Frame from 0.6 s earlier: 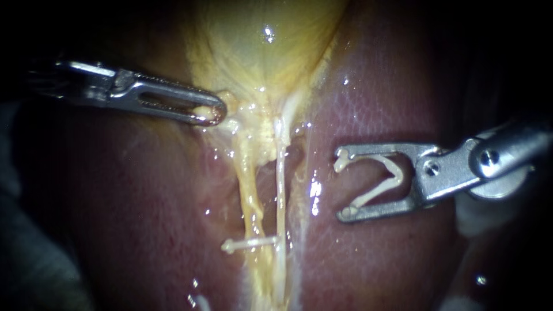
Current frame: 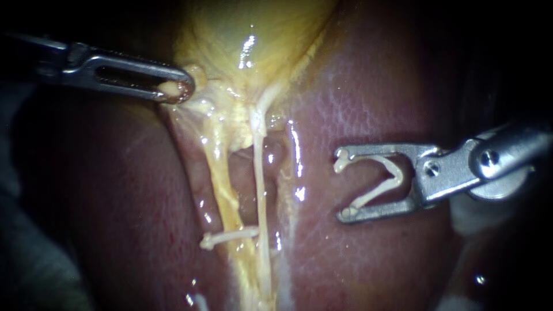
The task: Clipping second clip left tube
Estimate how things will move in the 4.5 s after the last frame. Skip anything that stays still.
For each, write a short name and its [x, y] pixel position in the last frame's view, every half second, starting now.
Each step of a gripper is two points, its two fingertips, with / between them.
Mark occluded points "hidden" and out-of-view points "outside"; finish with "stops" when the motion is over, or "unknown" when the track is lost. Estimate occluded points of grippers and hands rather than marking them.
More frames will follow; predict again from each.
white V-shaped surgical clip: [370, 181] [340, 203] [310, 220] [281, 212] [265, 209] [241, 215] [224, 224] [223, 228] [222, 232] [221, 234]
closed white surgical clip: [230, 238] [230, 238] [230, 238] [230, 238] [230, 238] [230, 238] [229, 242] [228, 246] [228, 251] [227, 253]
right gripper: [337, 154]/[339, 217] [309, 179]/[308, 237] [281, 198]/[277, 250] [256, 193]/[248, 236] [242, 191]/[234, 230] [221, 198]/[209, 239] [197, 209]/[197, 247] [196, 218]/[195, 246] [194, 227]/[193, 246] [194, 232]/[192, 245]

